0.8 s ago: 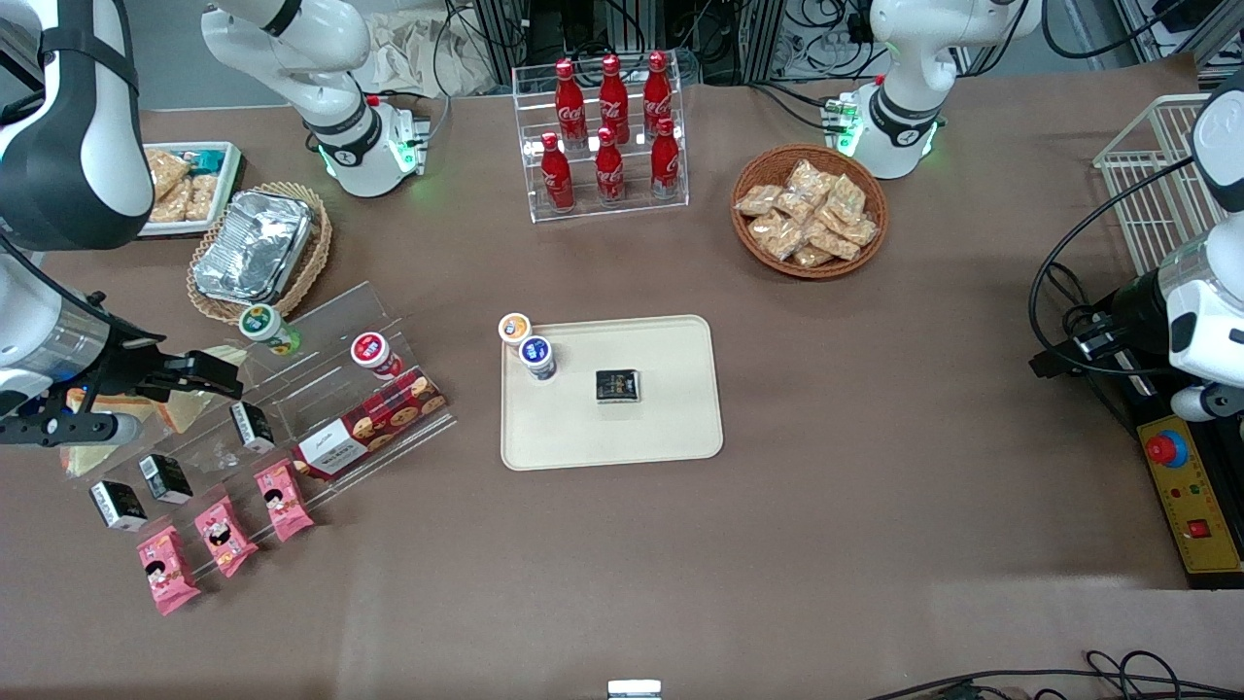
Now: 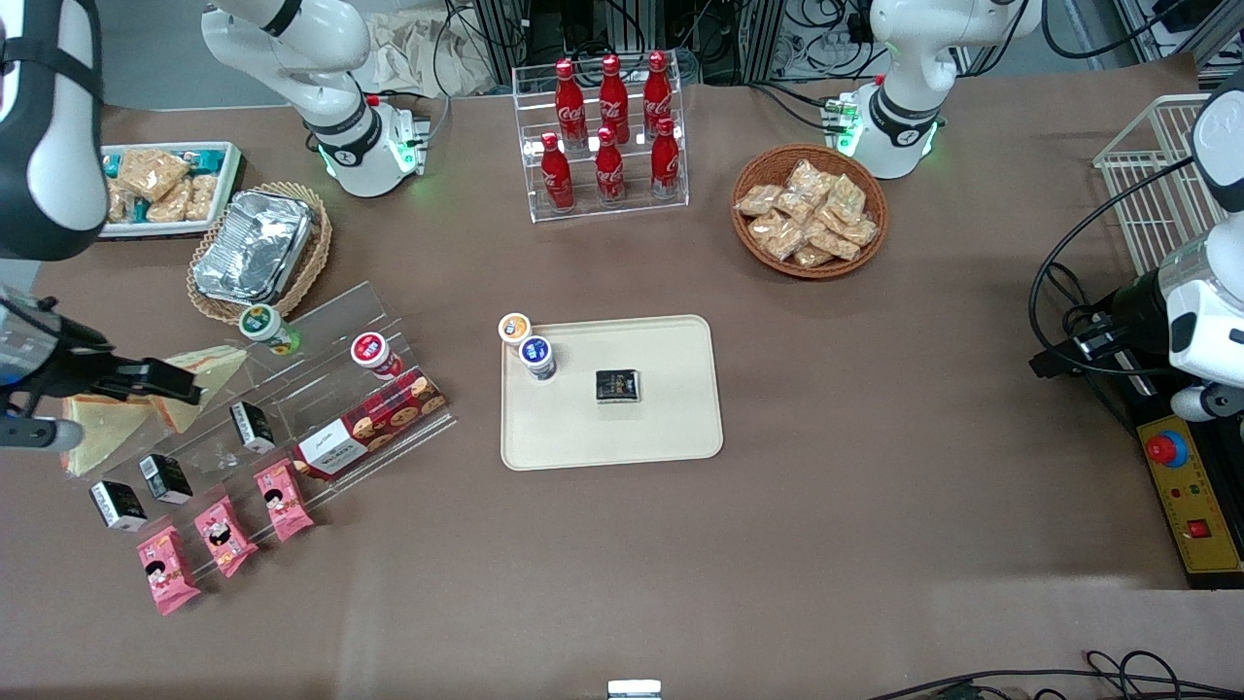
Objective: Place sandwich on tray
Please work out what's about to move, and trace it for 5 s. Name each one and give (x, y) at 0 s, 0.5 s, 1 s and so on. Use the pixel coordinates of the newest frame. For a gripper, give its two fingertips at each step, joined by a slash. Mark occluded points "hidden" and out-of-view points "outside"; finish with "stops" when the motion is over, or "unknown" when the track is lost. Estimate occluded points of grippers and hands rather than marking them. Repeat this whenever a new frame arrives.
wrapped triangular sandwich: (99, 426) (99, 426) (99, 426) (99, 426) (99, 426) (99, 426) (99, 426) (86, 430) (84, 437) (199, 439) (363, 442)
gripper: (134, 394)/(199, 397) (64, 386)/(128, 395) (18, 372)/(77, 390) outside/(46, 418) (48, 404)/(85, 434) (61, 402)/(93, 429) (76, 404)/(94, 420) (64, 411)/(80, 422) (54, 416)/(75, 419) (145, 427)/(172, 420) (329, 417)/(353, 399)

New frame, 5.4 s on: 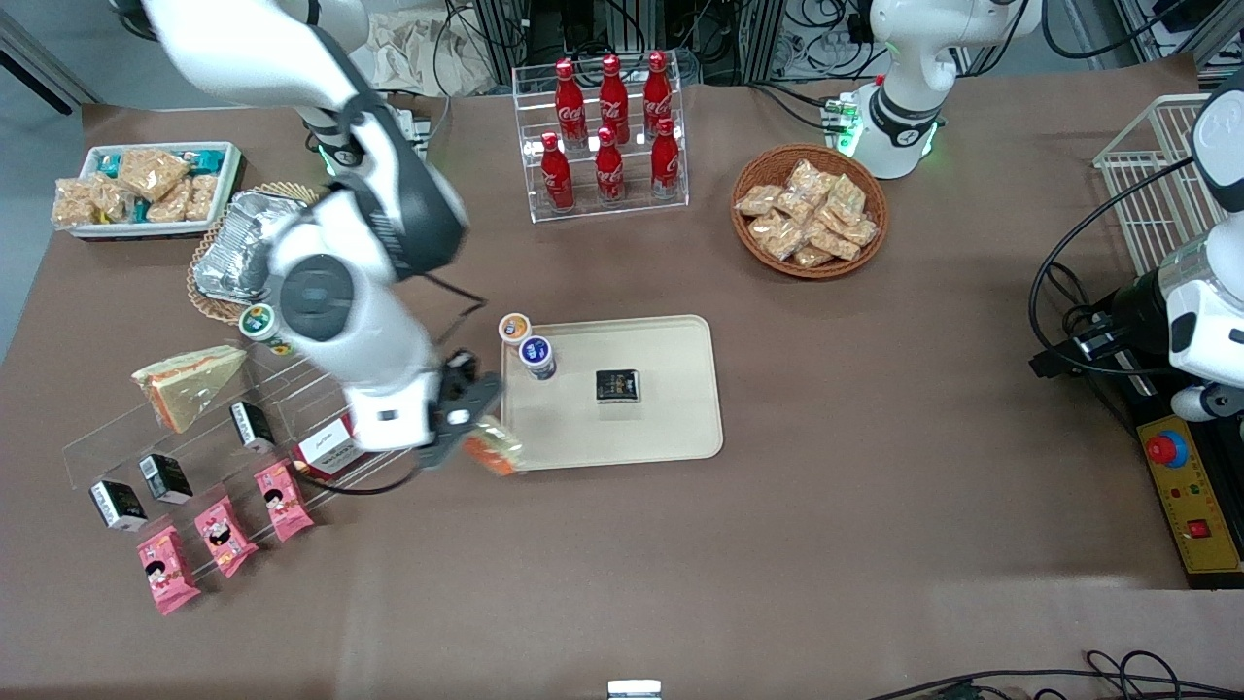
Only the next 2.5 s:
wrapped triangular sandwich: (490, 445) (564, 428) (607, 419) stops
gripper: (447, 427)/(465, 407) (565, 417)/(574, 398) (590, 424)/(597, 402) (577, 444)/(594, 399) (439, 455)/(480, 403) (263, 433)/(327, 390)

